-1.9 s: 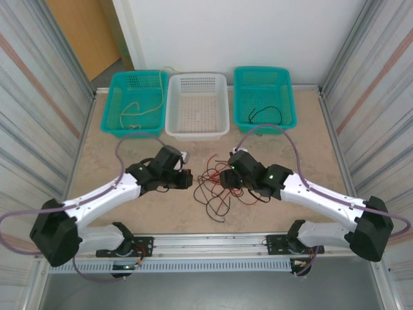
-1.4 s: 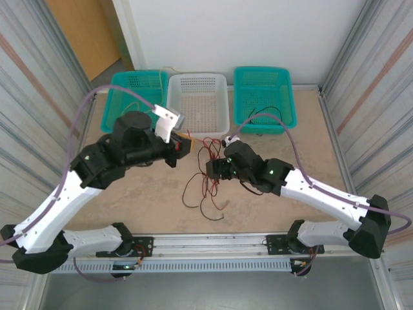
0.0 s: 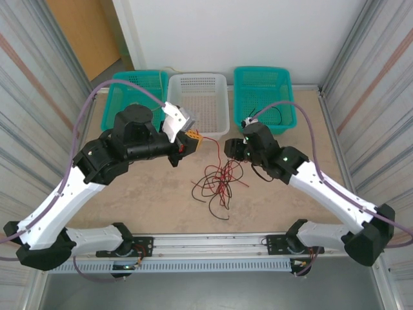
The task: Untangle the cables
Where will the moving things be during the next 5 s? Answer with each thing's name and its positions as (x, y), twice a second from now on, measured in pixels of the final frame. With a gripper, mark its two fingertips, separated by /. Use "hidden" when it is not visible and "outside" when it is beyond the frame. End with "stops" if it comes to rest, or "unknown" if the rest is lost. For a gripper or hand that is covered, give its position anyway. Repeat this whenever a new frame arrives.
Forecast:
red cable: (214, 163) (214, 163) (213, 163) (212, 161) (208, 147) (210, 155) (211, 160) (210, 159) (212, 159) (212, 160) (207, 163)
red cable: (220, 181) (220, 181) (219, 181) (220, 178) (221, 171) (221, 177) (221, 181) (222, 182) (224, 182) (227, 183) (228, 184)
red cable: (218, 176) (218, 175) (218, 174) (217, 169) (220, 154) (219, 159) (217, 163) (216, 165) (220, 164) stops
red cable: (226, 179) (226, 179) (226, 179) (226, 178) (225, 170) (224, 173) (223, 176) stops
black cable: (219, 183) (219, 182) (219, 182) (218, 181) (217, 158) (218, 168) (217, 176) (216, 176) (219, 175) (222, 176) (221, 178)
black cable: (221, 177) (221, 177) (221, 177) (218, 176) (216, 165) (215, 169) (214, 173) (214, 173) (217, 172) stops
robot's left gripper: (202, 139)/(202, 139) (195, 136)/(195, 136) (193, 139)/(193, 139) (188, 144)/(193, 149) (159, 129)/(181, 146) (202, 132)/(216, 151) (198, 121)/(209, 137) (219, 132)/(225, 143) (159, 122)/(175, 135) (177, 109)/(186, 120) (213, 126)/(218, 135)
robot's right gripper: (228, 145)/(238, 145) (233, 147)/(247, 149) (235, 148)/(245, 150) (237, 140)/(237, 140) (226, 121)/(227, 121) (218, 130)/(218, 129) (227, 133)/(227, 133) (225, 134)/(225, 134) (240, 129)/(241, 129) (237, 133)/(237, 133) (228, 138)/(229, 137)

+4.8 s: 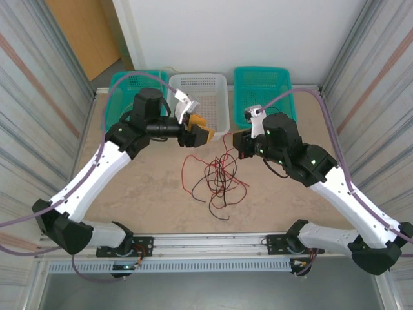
red cable: (208, 165) (206, 161) (207, 156) (213, 139) (220, 123) (206, 102) (187, 81) (193, 81) (195, 90) (200, 110) (201, 122)
red cable: (228, 184) (227, 184) (227, 184) (225, 181) (224, 178) (224, 184) (226, 193) stops
red cable: (222, 167) (221, 167) (220, 166) (219, 162) (218, 159) (213, 159) (208, 160) stops
black cable: (222, 178) (221, 177) (220, 175) (221, 170) (223, 166) (224, 172) (224, 181) stops
robot's left gripper: (207, 123)/(213, 134) (220, 134)/(223, 141) (225, 137)/(225, 138) (223, 122)/(224, 122) (216, 107)/(217, 107) (183, 63)/(184, 63) (183, 50)/(183, 50) (188, 44)/(188, 44) (188, 55)/(189, 54) (183, 71)/(195, 63) (160, 90)/(171, 87)
robot's right gripper: (233, 135)/(234, 135) (227, 137)/(227, 137) (225, 139)/(236, 136) (224, 158)/(241, 157) (222, 162)/(223, 162) (233, 179)/(234, 179) (225, 172)/(238, 172) (261, 166)/(277, 167) (267, 165)/(283, 166) (259, 168)/(275, 169) (227, 171)/(238, 170)

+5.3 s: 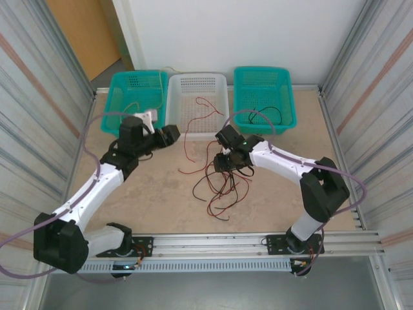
red cable: (199, 123) (195, 127) stops
red cable: (226, 194) (226, 194) (221, 192) (216, 191) stops
black cable: (226, 181) (226, 181) (223, 164) (219, 147) (248, 104) (265, 91) (259, 110) stops
black cable: (223, 174) (225, 174) (225, 172) (225, 170) (231, 170) (233, 171) (233, 171) (233, 171) (233, 170) (223, 160) (220, 143)
robot's left gripper: (169, 133)/(179, 130) (176, 150)/(186, 148) (191, 157)/(201, 157) (207, 159)/(218, 159) (203, 162)/(216, 163) (195, 169)/(208, 172) (193, 170)/(205, 173) (193, 172)/(204, 175) (194, 171)/(204, 174) (195, 169)/(207, 172) (203, 167)/(216, 171)
robot's right gripper: (219, 166)/(228, 164) (219, 164)/(228, 161) (222, 155)/(222, 155) (231, 135)/(231, 135) (277, 78)/(277, 78) (291, 68)/(291, 68) (267, 98)/(279, 103) (242, 166)/(253, 167) (239, 177)/(244, 178) (231, 172)/(231, 172) (229, 154)/(230, 154)

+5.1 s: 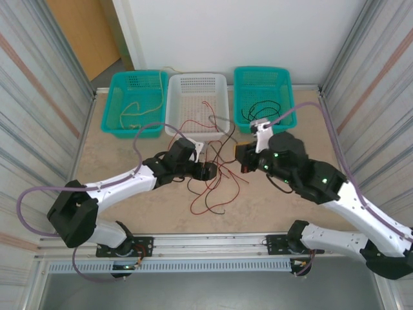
red cable: (216, 192) (216, 192) (216, 192) (216, 192) (216, 192) (216, 192) (216, 192) (216, 192) (214, 192) (218, 163) (220, 150)
black cable: (221, 139) (264, 94) (272, 84) (265, 98) (261, 111) stops
robot's left gripper: (203, 167)/(216, 171) (199, 166)/(211, 169) (193, 163)/(206, 167) (189, 165)/(202, 169) (188, 167)/(201, 171) (189, 170)/(201, 174) (199, 179)/(208, 182) (213, 178)/(218, 180) (210, 168)/(216, 170) (209, 163)/(221, 171) (221, 161)/(224, 164)
robot's right gripper: (235, 146)/(235, 146) (272, 100)/(272, 100) (281, 87)/(281, 87) (272, 90)/(277, 93) (262, 101)/(273, 106) (235, 144)/(249, 144) (241, 170)/(253, 173) (238, 171)/(249, 174) (236, 186)/(236, 186) (227, 147)/(227, 147) (230, 131)/(230, 131)

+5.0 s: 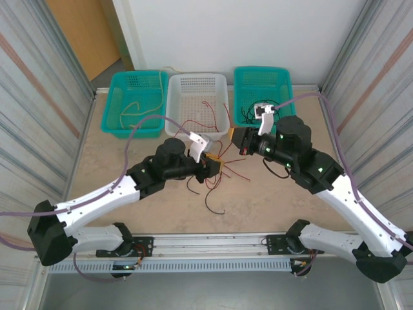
red cable: (220, 150) (212, 119) (195, 73) (199, 104) (204, 116) stops
robot's left gripper: (221, 161)/(224, 164) (216, 132)/(216, 132) (198, 67)/(199, 67) (198, 79)/(204, 79) (184, 89)/(197, 88) (161, 152)/(171, 153) (169, 165)/(177, 166) (180, 166)/(189, 167) (177, 155)/(187, 156) (176, 157)/(186, 159) (177, 158)/(190, 160)
robot's right gripper: (230, 130)/(231, 130) (232, 129)/(246, 128) (249, 158)/(264, 161) (253, 157)/(268, 161) (244, 164)/(259, 166) (223, 174)/(235, 176) (221, 182)/(224, 183) (217, 168)/(217, 168) (224, 172)/(234, 173) (220, 181)/(224, 182) (214, 173)/(214, 173)

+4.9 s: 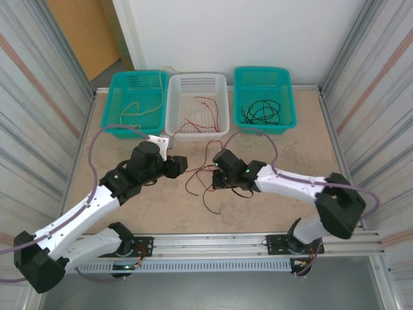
red cable: (206, 160) (209, 160) (212, 161) (211, 160) (213, 156) (214, 155) (214, 155) (216, 155) (216, 154) (207, 147) (197, 140)
red cable: (216, 176) (214, 169) (214, 170) (210, 171) (211, 170) (211, 170) (211, 170) (212, 170) (211, 169) (203, 166) (193, 167)
black cable: (204, 187) (202, 174) (214, 172) (212, 170) (216, 167) (218, 167) (217, 166) (220, 167) (220, 166) (221, 173) (226, 180)
robot's left gripper: (176, 158)/(187, 160) (191, 160)/(206, 165) (192, 162)/(206, 166) (197, 160)/(208, 166) (201, 159)/(210, 167) (204, 163)/(211, 171) (201, 159)/(209, 170) (208, 163)/(214, 172) (212, 165)/(212, 166) (210, 152)/(210, 153) (205, 144)/(205, 145)
robot's right gripper: (216, 179)/(216, 179) (214, 162)/(214, 162) (221, 156)/(221, 156) (223, 153)/(224, 153) (227, 148)/(227, 148) (226, 148)/(226, 148) (226, 147)/(226, 147) (228, 147)/(228, 147) (228, 147)/(228, 147) (226, 146)/(239, 146) (233, 154)/(246, 158)

